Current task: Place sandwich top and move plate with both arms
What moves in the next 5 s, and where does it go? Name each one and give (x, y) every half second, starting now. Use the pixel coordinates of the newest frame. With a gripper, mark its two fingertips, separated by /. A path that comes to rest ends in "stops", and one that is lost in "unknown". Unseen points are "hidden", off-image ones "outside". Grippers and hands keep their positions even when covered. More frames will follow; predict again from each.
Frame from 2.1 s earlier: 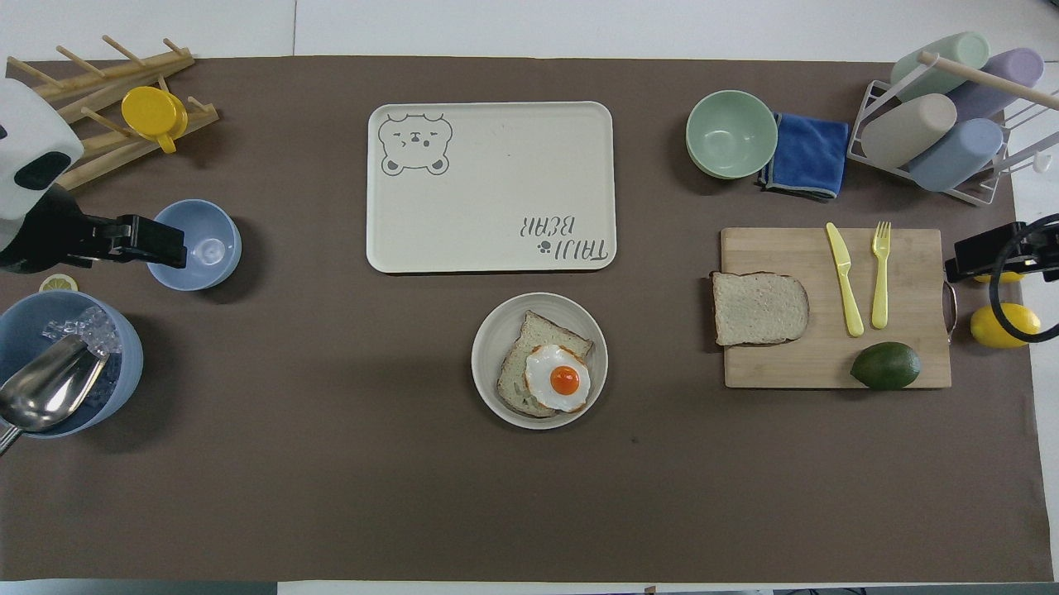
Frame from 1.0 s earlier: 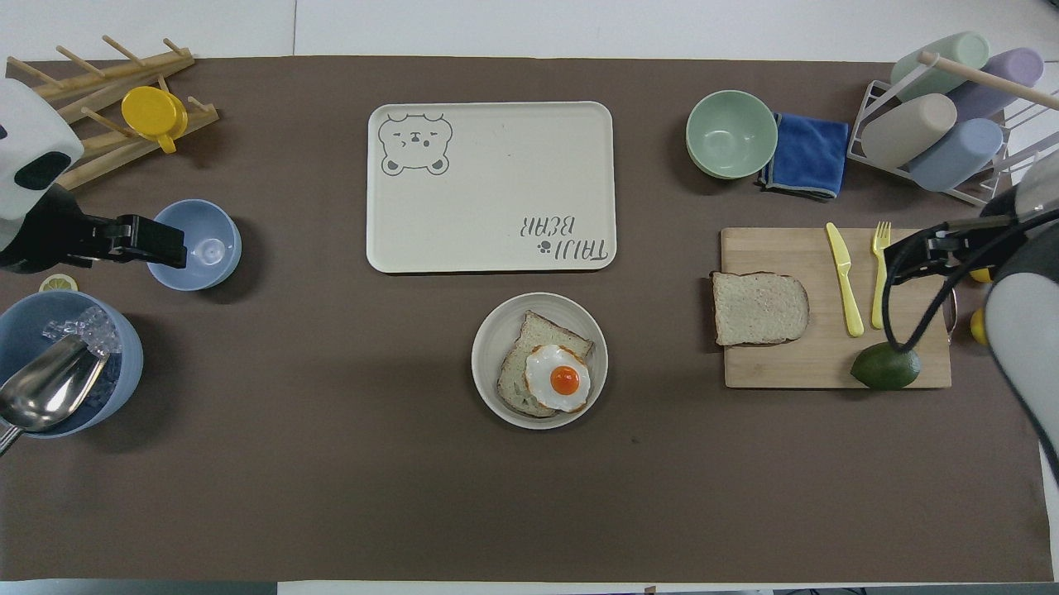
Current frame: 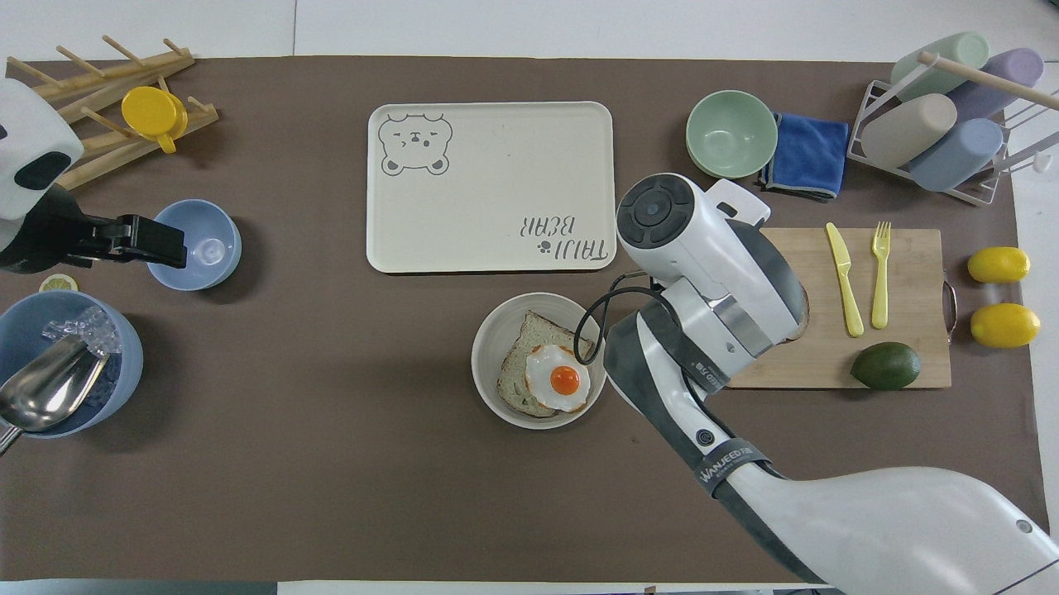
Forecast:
plain bread slice: (760, 307) (760, 307) (760, 307) (760, 307) (724, 324) (643, 364) (570, 374) (549, 369) (547, 350) (538, 350) (538, 350)
robot's left gripper: (176, 254)/(87, 255) (176, 254)/(86, 254) (176, 253)/(86, 254) (176, 253)/(87, 254) (176, 253)/(87, 254) (166, 252)/(76, 254) (133, 249)/(43, 256) stops
robot's right gripper: (747, 285)/(683, 293) (750, 293)/(693, 305) (745, 303)/(696, 314) (740, 308)/(723, 312) (721, 315)/(713, 317) (637, 378)/(630, 380) (556, 379)/(549, 381) (539, 374)/(532, 375) (549, 351)/(542, 352) (522, 352)/(509, 352) (551, 322)/(487, 316)

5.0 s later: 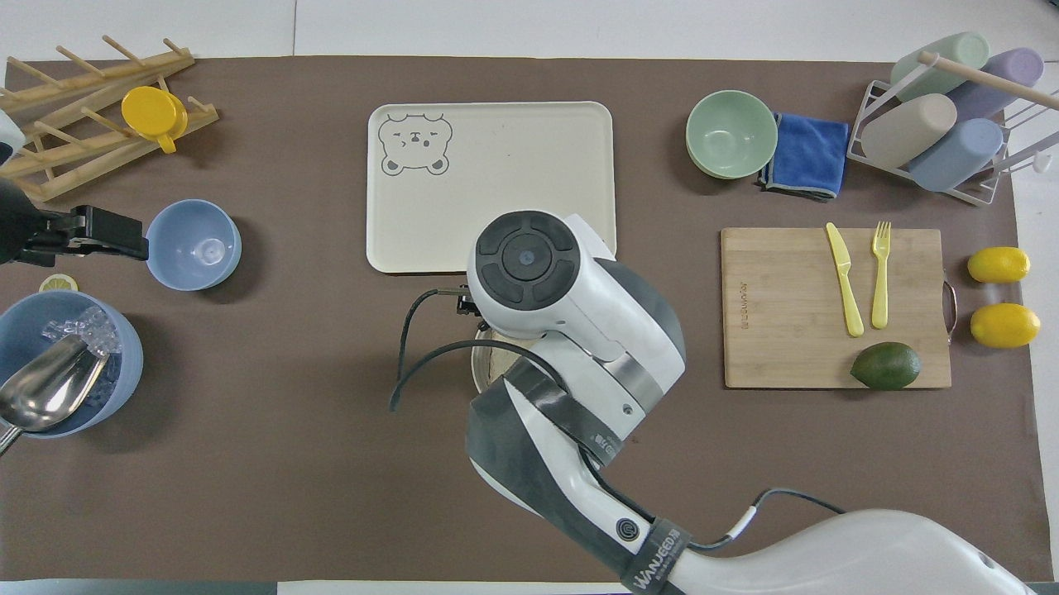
robot's left gripper: (137, 246)/(47, 253) (206, 258)/(123, 264) (364, 298)/(295, 299) (457, 336)/(396, 333) (475, 349)/(422, 344) (480, 351)/(434, 347) (486, 352)/(445, 349) (483, 350)/(448, 348) (479, 351)/(455, 349) (476, 353)/(469, 352) (477, 352)/(474, 351)
robot's right gripper: (556, 317)/(489, 309) (655, 282)/(579, 271) (825, 236)/(747, 221) (953, 267)/(865, 255) (963, 268)/(874, 257) (974, 268)/(885, 256) (1007, 267)/(918, 257) (1008, 282)/(919, 276) (1041, 290)/(952, 283) (1057, 267)/(966, 261) (1057, 267)/(966, 260)

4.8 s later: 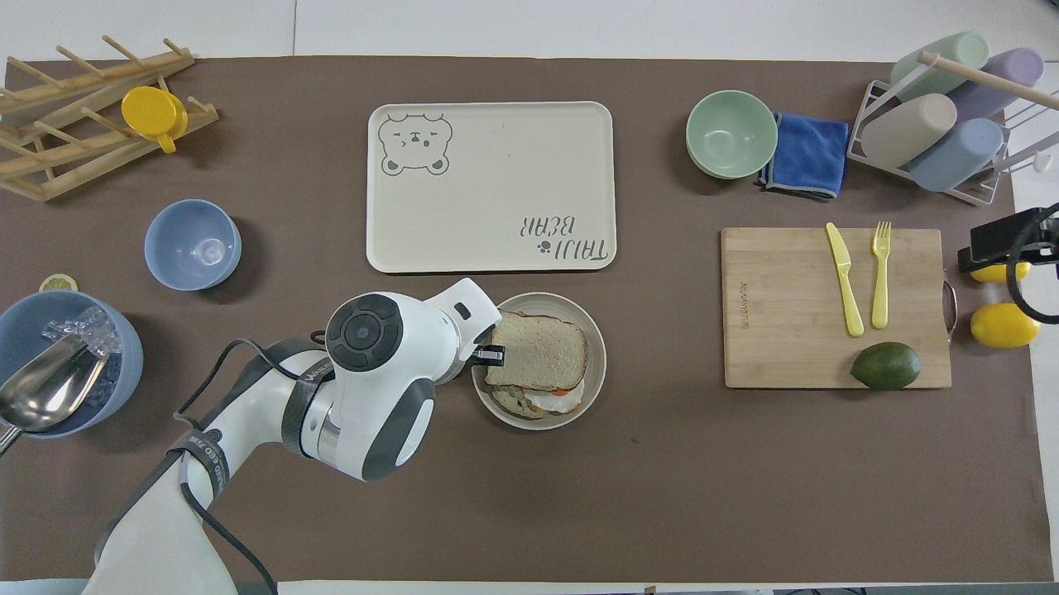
plain bread slice: (536, 352) (535, 340) (516, 286) (495, 222) (489, 173) (477, 162) stops
round white plate: (538, 360) (534, 351) (516, 299) (498, 236) (492, 186) (482, 174) stops
bread slice with fried egg: (543, 367) (537, 357) (517, 308) (501, 245) (494, 195) (485, 183) stops
robot's left gripper: (477, 352)/(474, 351) (476, 348)/(473, 348) (447, 299)/(444, 299) (421, 228)/(418, 229) (424, 188)/(422, 189) (419, 181)/(417, 182) (421, 185)/(410, 189) (409, 170)/(355, 181) (323, 146)/(257, 158) (238, 171)/(155, 182) (184, 246)/(94, 255)
robot's right gripper: (1057, 267)/(967, 260) (1056, 267)/(964, 261) (1047, 267)/(955, 267) stops

